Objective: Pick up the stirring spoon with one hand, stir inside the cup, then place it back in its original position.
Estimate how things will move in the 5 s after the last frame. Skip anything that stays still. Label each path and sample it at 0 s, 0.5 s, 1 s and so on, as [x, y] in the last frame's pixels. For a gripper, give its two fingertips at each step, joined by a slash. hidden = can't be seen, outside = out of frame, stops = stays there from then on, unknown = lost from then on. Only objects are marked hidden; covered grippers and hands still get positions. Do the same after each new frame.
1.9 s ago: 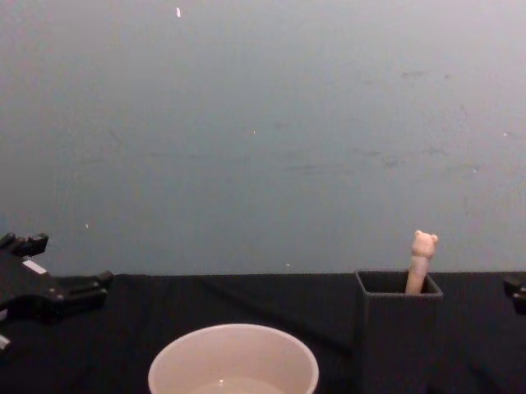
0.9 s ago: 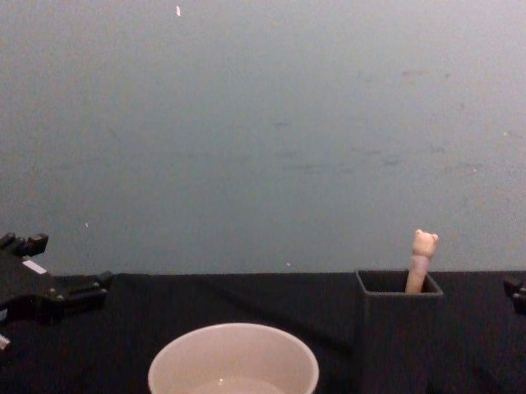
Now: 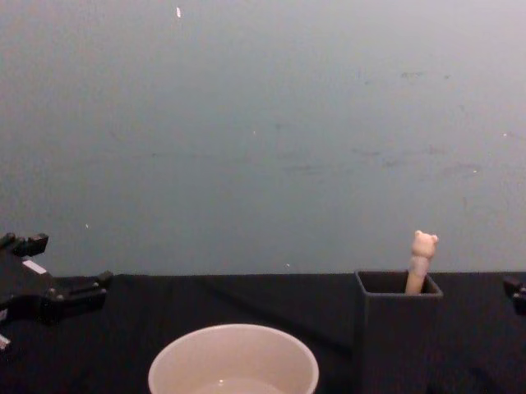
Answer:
metal spoon with bear-shaped handle: [408, 312] [408, 312] [408, 312] [408, 312] [408, 312] [408, 312] [408, 312] [408, 312] [409, 311] [404, 291] [387, 229]
robot's right gripper: [514, 285]/outside [514, 285]/outside [512, 284]/outside [479, 257]/outside [428, 258]/[478, 244] [394, 259]/[444, 246] [394, 259]/[442, 246] [404, 255]/[432, 247] [415, 253]/[427, 250] [403, 231]/[414, 227] [416, 136]/[428, 130]

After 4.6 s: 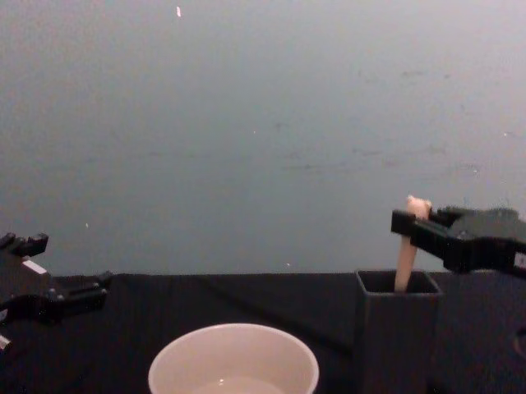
metal spoon with bear-shaped handle: [401, 283] [383, 215] [365, 147] [301, 221] [259, 284] [253, 313] [265, 320] [270, 345] [231, 336] [257, 328] [258, 336]
robot's right gripper: [401, 222]/[412, 217] [420, 117]/[432, 112] [370, 76]/[382, 71] [281, 139]/[293, 131] [250, 229]/[262, 218] [240, 257]/[252, 246] [260, 254]/[272, 242] [263, 282]/[275, 268] [222, 274]/[235, 262] [246, 264]/[258, 253] [270, 270]/[283, 258]

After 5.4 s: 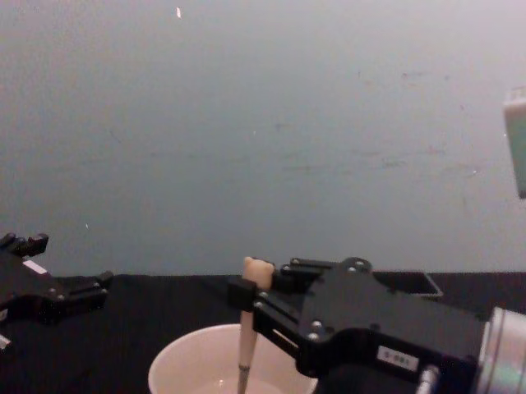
metal spoon with bear-shaped handle: [246, 351] [236, 321] [239, 331] [242, 340] [240, 342] [238, 319] [258, 311] [265, 308] [258, 307] [251, 307] [255, 286]
robot's right gripper: [237, 287]/[250, 274] [226, 259]/[240, 248] [251, 252]/[264, 241] [267, 263]/[280, 252] [225, 280]/[238, 266] [230, 252]/[243, 240] [245, 252]/[258, 241] [273, 251]/[285, 240] [251, 279]/[264, 266] [216, 258]/[230, 246] [247, 247]/[260, 237]

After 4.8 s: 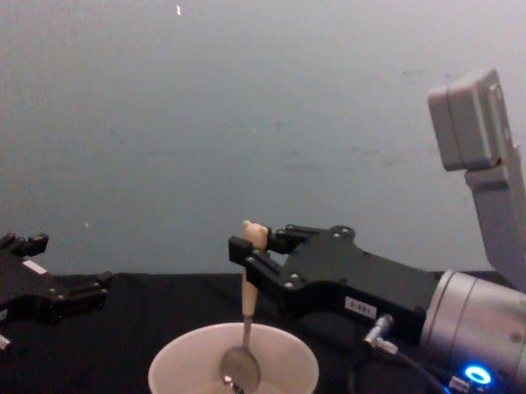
metal spoon with bear-shaped handle: [247, 306] [266, 257] [285, 207] [353, 175] [416, 160] [411, 198] [406, 236] [403, 271] [403, 294] [404, 306] [405, 309]
robot's right gripper: [239, 246]/[252, 236] [249, 249]/[262, 240] [275, 157]/[289, 148] [357, 64]/[371, 58] [427, 90]/[439, 83] [424, 126]/[436, 119] [406, 172]/[418, 166] [400, 208]/[411, 202] [397, 236]/[409, 230] [396, 247]/[408, 241] [389, 248]/[413, 236]

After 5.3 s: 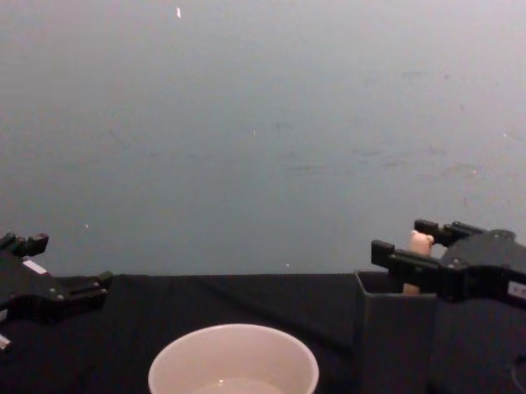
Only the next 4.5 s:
robot's right gripper: [380, 251]/[419, 231] [374, 252]/[428, 225] [445, 144]/[509, 132] [459, 273]/[522, 256] [455, 290]/[518, 271] stops

